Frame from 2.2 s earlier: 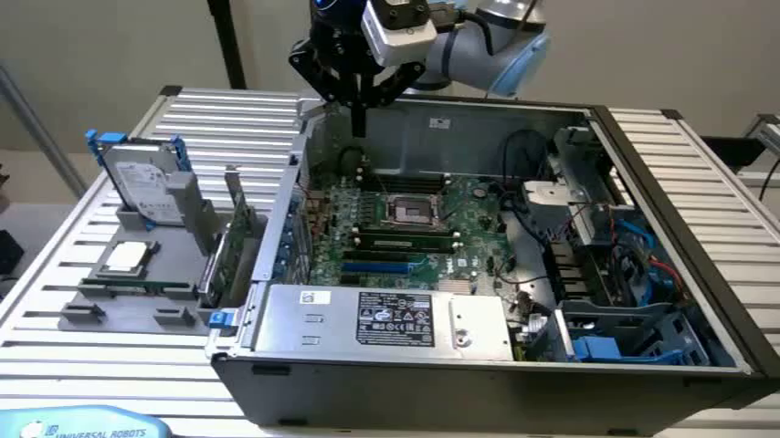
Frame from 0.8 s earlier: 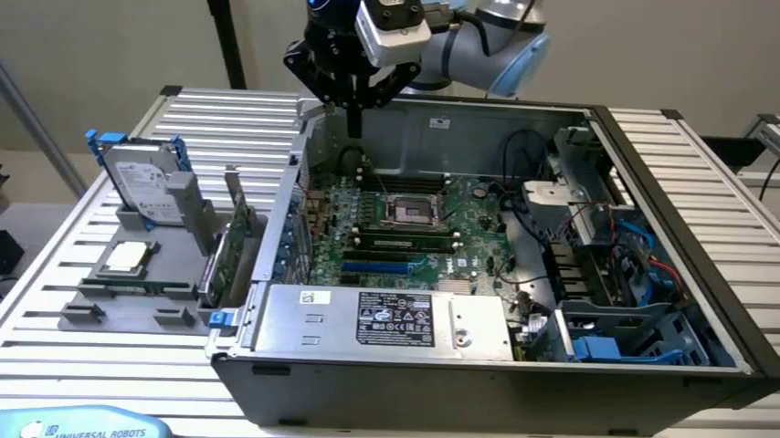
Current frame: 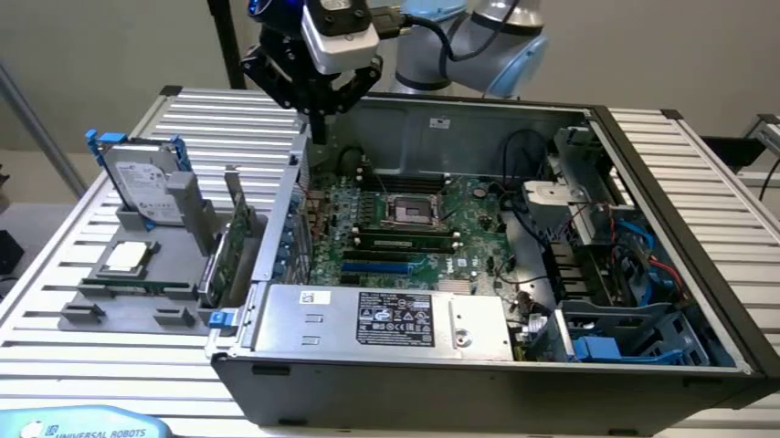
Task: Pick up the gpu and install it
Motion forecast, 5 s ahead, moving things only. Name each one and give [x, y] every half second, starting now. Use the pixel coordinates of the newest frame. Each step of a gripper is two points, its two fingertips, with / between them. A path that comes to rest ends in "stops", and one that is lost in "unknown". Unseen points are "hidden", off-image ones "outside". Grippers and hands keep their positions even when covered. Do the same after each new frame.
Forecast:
gripper: [322, 140]/[322, 140] [301, 143]/[300, 143] [279, 144]/[278, 144] [257, 146]/[257, 146] [236, 150]/[236, 150] [216, 153]/[215, 153] [197, 155]/[196, 155] [197, 155]/[196, 155] [197, 155]/[196, 155] [197, 155]/[196, 155] [205, 155]/[188, 154]

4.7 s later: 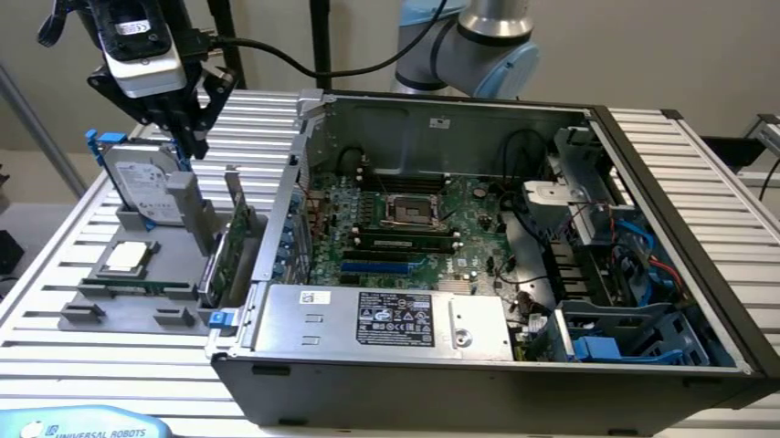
gripper: [199, 155]/[194, 155] [208, 155]/[184, 154] [216, 155]/[175, 152] [219, 161]/[179, 158] [221, 167]/[181, 165] [223, 174]/[184, 172] [225, 180]/[186, 178] [226, 188]/[188, 186] stops

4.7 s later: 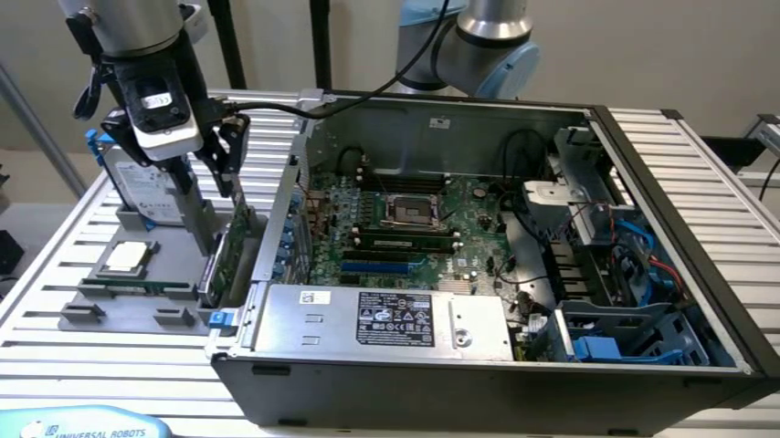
gripper: [227, 194]/[188, 192] [226, 196]/[188, 194] [225, 201]/[188, 199] [224, 207]/[187, 205] [224, 215]/[188, 213] [226, 224]/[190, 221] [228, 230]/[192, 227] [230, 235]/[195, 233] [232, 240]/[197, 238] [234, 245]/[199, 243] [237, 250]/[203, 247]

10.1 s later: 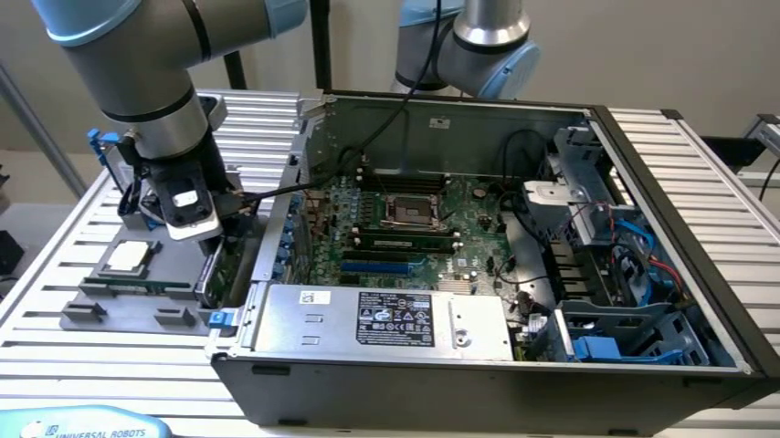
gripper: [231, 250]/[218, 249] [231, 250]/[218, 249] [231, 250]/[218, 249] [231, 250]/[218, 249] [231, 250]/[218, 249] [231, 250]/[218, 249] [231, 250]/[218, 249] [230, 248]/[217, 248] [229, 246]/[216, 245] [228, 241]/[215, 241] [226, 235]/[212, 235]

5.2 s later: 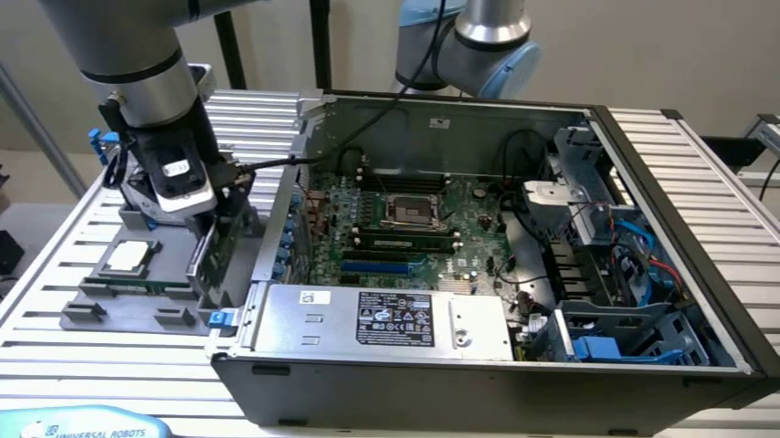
green graphics card: [217, 241] [214, 229] [211, 217] [209, 204] [206, 192] [220, 176] [238, 161] [258, 149] [279, 141] [302, 144] [325, 148]
gripper: [225, 232]/[211, 232] [221, 222]/[207, 221] [216, 208]/[201, 207] [213, 194]/[198, 193] [216, 179]/[201, 178] [230, 162]/[214, 162] [248, 145]/[231, 144] [267, 126]/[250, 126] [291, 123]/[273, 122] [315, 122]/[298, 122] [339, 126]/[321, 125]

